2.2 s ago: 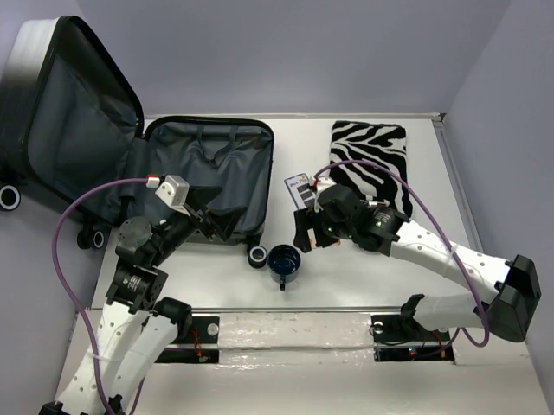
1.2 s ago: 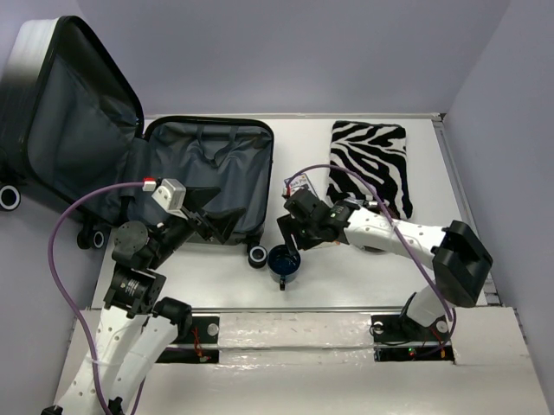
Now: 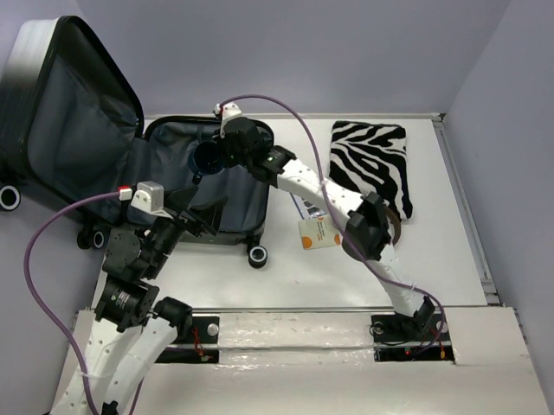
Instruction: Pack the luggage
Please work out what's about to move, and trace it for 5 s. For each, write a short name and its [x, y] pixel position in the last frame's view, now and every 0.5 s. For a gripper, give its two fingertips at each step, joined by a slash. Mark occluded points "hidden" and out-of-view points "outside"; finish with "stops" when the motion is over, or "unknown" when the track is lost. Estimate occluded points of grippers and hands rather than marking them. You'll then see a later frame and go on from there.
brown and silver headphones: [367, 226] [367, 226] [367, 226] [367, 226] [367, 226] [367, 227] [370, 229] [310, 180] [250, 169] [234, 170] [233, 169]
robot's right gripper: [219, 149]/[221, 149] [220, 163]/[224, 162] [210, 162]/[227, 154] [333, 202]/[361, 204] [343, 226]/[366, 228] [343, 243]/[362, 244] [352, 248]/[356, 248] [293, 181]/[297, 180] [218, 168]/[221, 166] [211, 181]/[230, 172] [295, 179]/[314, 176]

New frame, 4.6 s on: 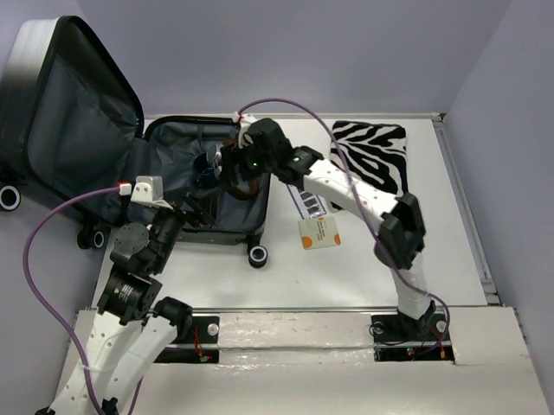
white card of black hair pins: [305, 196] [305, 196] [305, 196] [304, 196] [306, 188] [296, 196] [290, 201] [290, 200] [299, 196] [299, 168] [230, 157]
robot's right gripper: [221, 178]/[239, 169] [297, 188]/[319, 184] [298, 199]/[322, 191] [302, 196]/[310, 193] [305, 185]/[315, 183] [295, 151]/[307, 149] [285, 208]/[308, 198] [285, 214]/[309, 204] [297, 208]/[309, 204] [313, 189]/[326, 186] [220, 168]/[233, 161]

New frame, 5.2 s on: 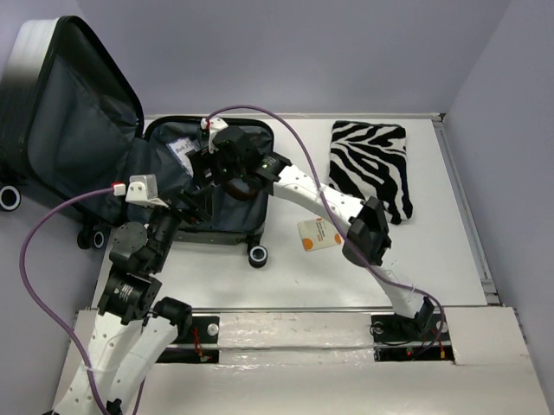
white card of black hair pins: [190, 160] [179, 184] [174, 195] stops
cream and orange packet: [319, 233] [319, 233] [319, 233] [316, 232] [307, 234] [306, 234] [306, 234] [306, 234] [304, 234] [298, 241] [296, 241]
robot's left gripper: [183, 185]/[212, 184] [182, 186]/[211, 185] [184, 186]/[213, 186] [185, 186]/[215, 186] [186, 186]/[215, 186] [186, 186]/[215, 187] [188, 186]/[217, 186] [190, 186]/[219, 187] [190, 186]/[219, 187] [199, 185]/[226, 188] [249, 216]/[269, 222]
robot's right gripper: [196, 177]/[220, 164] [264, 194]/[291, 183] [318, 238]/[345, 235] [317, 227]/[337, 226] [326, 228]/[326, 228] [301, 235]/[324, 227] [294, 235]/[314, 218] [296, 240]/[312, 220] [294, 237]/[308, 222] [297, 239]/[307, 232] [303, 243]/[325, 236]

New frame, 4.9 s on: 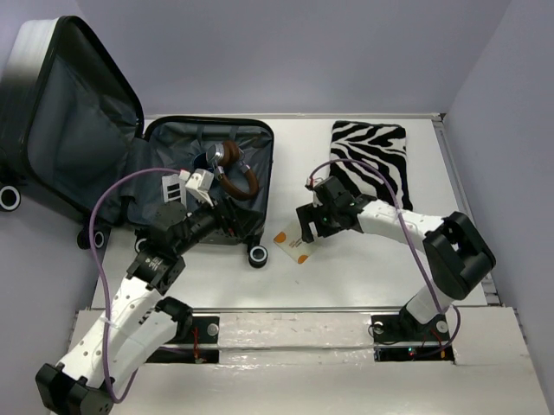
cream and orange packet: [296, 241] [297, 241] [289, 240] [286, 239] [288, 239] [307, 235] [322, 237] [324, 237] [322, 238] [319, 237] [318, 232]
robot's left gripper: [243, 207]/[263, 213] [259, 235]/[280, 238] [257, 236]/[279, 238] [268, 250]/[290, 255] [257, 232]/[281, 235] [256, 238]/[281, 240] [278, 230]/[302, 234] [304, 220]/[327, 226] [305, 217]/[326, 222] [318, 220]/[326, 222] [320, 222]/[320, 222]
robot's right gripper: [302, 239]/[324, 231] [298, 239]/[314, 234] [300, 237]/[303, 236] [318, 247]/[320, 246] [282, 248]/[307, 239] [306, 239]/[323, 237] [328, 233]/[351, 232] [347, 244]/[356, 244] [332, 248]/[348, 249] [326, 246]/[336, 247] [325, 245]/[334, 246]

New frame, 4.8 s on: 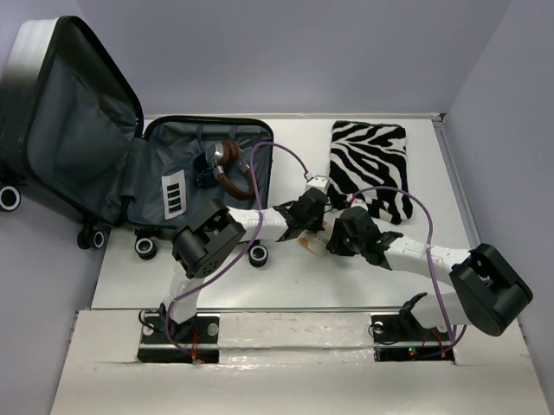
cream and orange packet: [318, 237] [319, 227] [263, 203] [194, 187] [189, 206] stops
zebra-striped towel: [369, 171] [369, 171] [369, 171] [369, 171] [369, 171] [369, 171] [365, 173] [356, 178] [349, 183] stops
robot's left gripper: [322, 221]/[322, 221] [322, 218]/[322, 218] [274, 153]/[274, 153] [161, 174]/[179, 153] [260, 167]/[286, 160] [313, 188]/[338, 187] [331, 193]/[343, 192] [318, 205]/[318, 205] [312, 208]/[312, 208] [313, 208]/[313, 208] [316, 203]/[316, 203]
robot's right gripper: [327, 245]/[332, 246] [325, 235]/[345, 237] [338, 225]/[360, 226] [336, 228]/[361, 229] [344, 213]/[366, 216] [381, 186]/[383, 187] [371, 188]/[378, 190] [384, 164]/[408, 177] [379, 162]/[398, 177] [366, 158]/[373, 167] [360, 164]/[360, 165]

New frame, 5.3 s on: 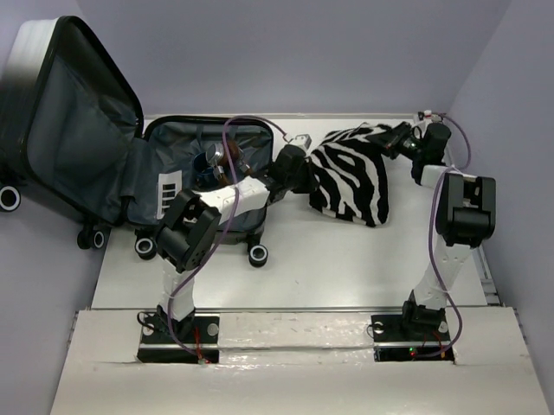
zebra-striped towel: [351, 174] [266, 142] [212, 157] [201, 180] [201, 180] [201, 180] [201, 180] [204, 176] [204, 176] hidden hidden
black and silver wheeled suitcase: [126, 150] [126, 150] [126, 150] [126, 150] [126, 150] [126, 150] [126, 150] [140, 146] [179, 154] [195, 167] [210, 174]
robot's left gripper: [318, 184]/[318, 184] [250, 122]/[250, 122] [133, 186]/[144, 175] [131, 166]/[159, 147] [65, 240]/[89, 206] [56, 199]/[70, 185] [56, 196]/[58, 194] [86, 183]/[89, 181] [167, 193]/[170, 193] [203, 172]/[242, 175] [136, 126]/[169, 112]
robot's right gripper: [367, 138]/[367, 140] [330, 98]/[330, 99] [222, 145]/[227, 147] [233, 139]/[251, 139] [273, 172]/[278, 171] [282, 205]/[291, 200] [269, 184]/[286, 182] [263, 176]/[266, 176] [263, 174]/[267, 175] [266, 173]/[270, 174] [277, 182]/[280, 182]

